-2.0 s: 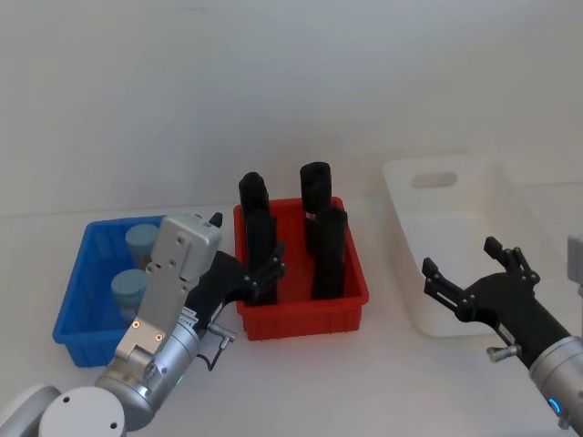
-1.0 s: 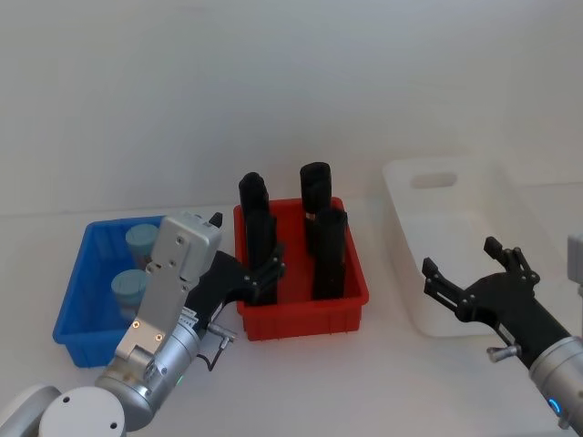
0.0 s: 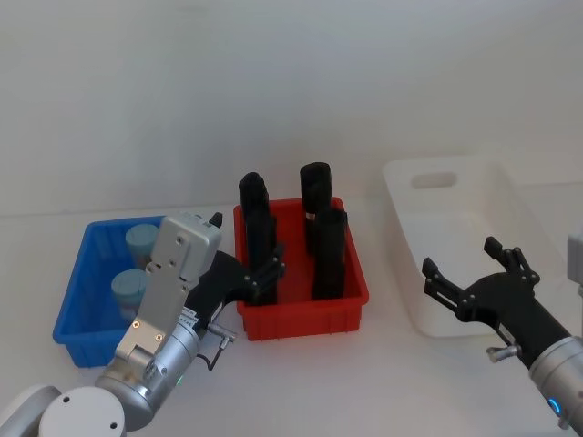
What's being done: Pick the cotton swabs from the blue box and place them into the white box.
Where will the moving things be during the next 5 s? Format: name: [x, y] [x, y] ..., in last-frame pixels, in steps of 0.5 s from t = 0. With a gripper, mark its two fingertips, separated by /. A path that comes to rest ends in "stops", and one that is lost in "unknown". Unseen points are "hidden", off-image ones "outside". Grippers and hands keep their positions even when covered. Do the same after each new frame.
cotton swab jar with light blue lid: [134, 298] [134, 298] [134, 298] hidden hidden hidden [134, 298] [134, 298] [134, 298] [138, 290] [141, 281]
robot's left gripper: [217, 221]/[277, 249] [216, 222]/[275, 249] [200, 227]/[257, 250] [172, 234]/[228, 252] [141, 248]/[195, 261] [113, 261]/[168, 270] [106, 269]/[158, 276] [108, 277]/[159, 283] [106, 281]/[156, 286] [115, 281]/[149, 284] [121, 261]/[155, 266]

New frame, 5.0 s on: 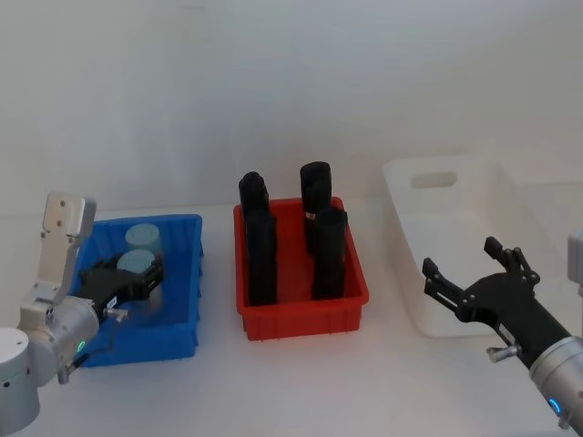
cotton swab jar with light blue lid: [141, 281] [166, 246] [170, 243] [174, 239] [184, 238] [202, 238] [226, 242] [256, 249] [287, 259] [301, 264] [304, 266]
robot's left gripper: [121, 261]/[155, 266] [148, 219]/[182, 230] [155, 214]/[190, 226] [158, 214]/[193, 226] [162, 210]/[196, 223] [182, 210]/[214, 224] [209, 212]/[239, 230] [242, 217]/[269, 239] [276, 226]/[301, 251] [290, 230]/[315, 257] [295, 231]/[319, 259]

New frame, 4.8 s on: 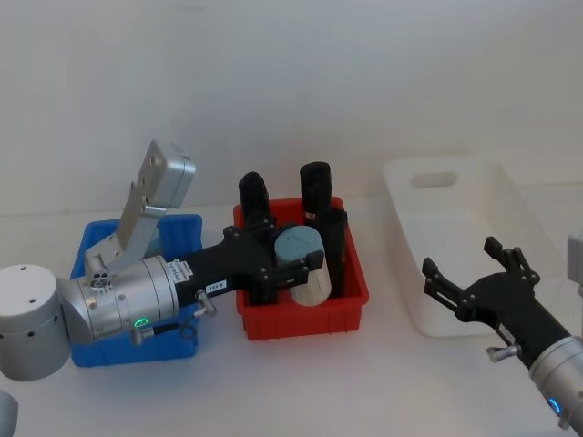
cotton swab jar with light blue lid: [303, 266] [305, 267] [305, 267] [305, 267] [305, 267] [305, 267] [304, 266] [302, 264] [331, 253] [373, 240] [422, 227]
robot's left gripper: [293, 231]/[317, 258] [296, 232]/[320, 259] [296, 232]/[320, 260] [296, 232]/[320, 260] [296, 232]/[320, 260] [296, 232]/[320, 260] [296, 232]/[320, 260] [289, 226]/[325, 268] stops
robot's right gripper: [427, 264]/[486, 243] [419, 263]/[477, 238] [382, 276]/[434, 242] [331, 302]/[375, 257] [302, 313]/[342, 263] [286, 304]/[322, 257] [282, 291]/[307, 258] [281, 289]/[306, 256] [305, 280]/[331, 249] [357, 257]/[387, 232] [417, 235]/[451, 216]

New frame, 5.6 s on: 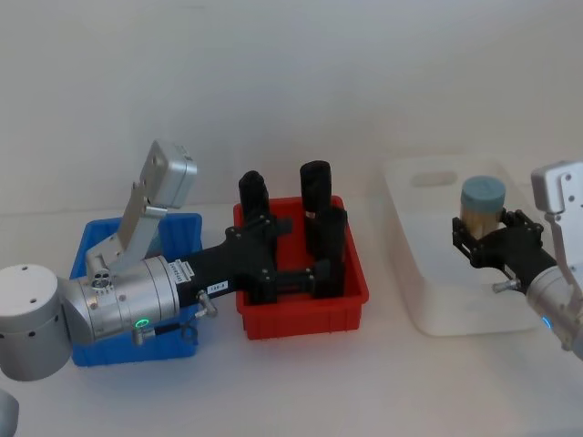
cotton swab jar with light blue lid: [481, 210] [468, 237] [455, 263] [443, 290] stops
robot's left gripper: [289, 226]/[325, 268] [289, 226]/[325, 268] [289, 226]/[325, 268] [289, 226]/[325, 268] [289, 226]/[325, 268] [289, 226]/[325, 268] [281, 226]/[321, 267] [267, 225]/[313, 263] [250, 223]/[302, 258] [230, 222]/[287, 252] [218, 221]/[278, 249]
robot's right gripper: [457, 223]/[492, 211] [456, 230]/[489, 218] [448, 240]/[498, 222] [451, 231]/[502, 213] [456, 216]/[510, 197] [458, 212]/[512, 192] [450, 226]/[505, 206] [436, 249]/[493, 228] [427, 264]/[486, 243] stops

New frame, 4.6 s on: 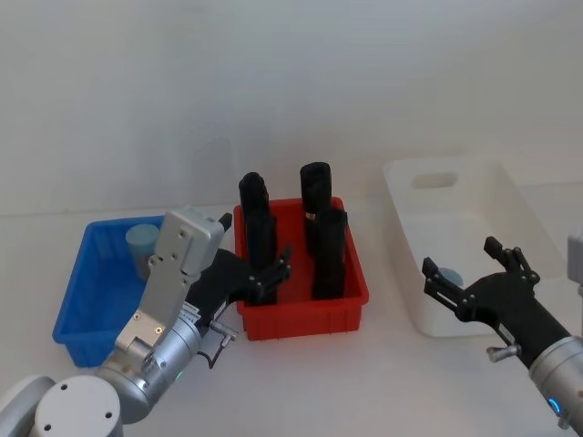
black cylindrical roll: [330, 254] [330, 254] [330, 254] [330, 254] [330, 254] [330, 254] [330, 254] [328, 253] [325, 244] [331, 213] [365, 178]
robot's right gripper: [427, 264]/[486, 243] [427, 264]/[486, 243] [427, 264]/[485, 243] [417, 263]/[473, 239] [388, 252]/[439, 225] [347, 248]/[392, 218] [318, 248]/[359, 219] [307, 241]/[337, 220] [306, 227]/[326, 213] [313, 188]/[332, 176] [351, 148]/[371, 138]

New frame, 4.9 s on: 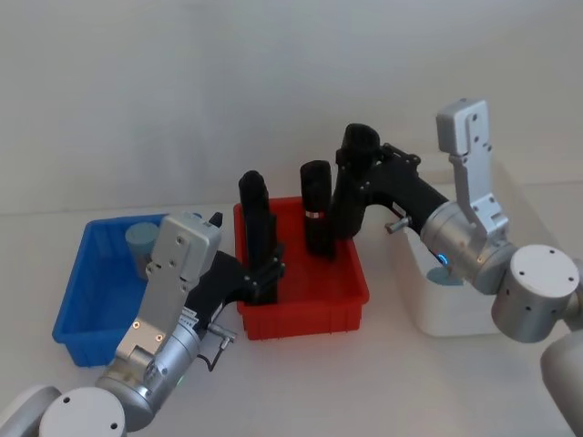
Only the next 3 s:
black cylindrical roll: [353, 181] [414, 167] [461, 181] [481, 206] [495, 256] [504, 272] [506, 274]
robot's right gripper: [341, 154]/[360, 144] [403, 137]/[425, 129] [449, 151]/[472, 144] [467, 163]/[497, 154] [461, 171]/[517, 154] stops

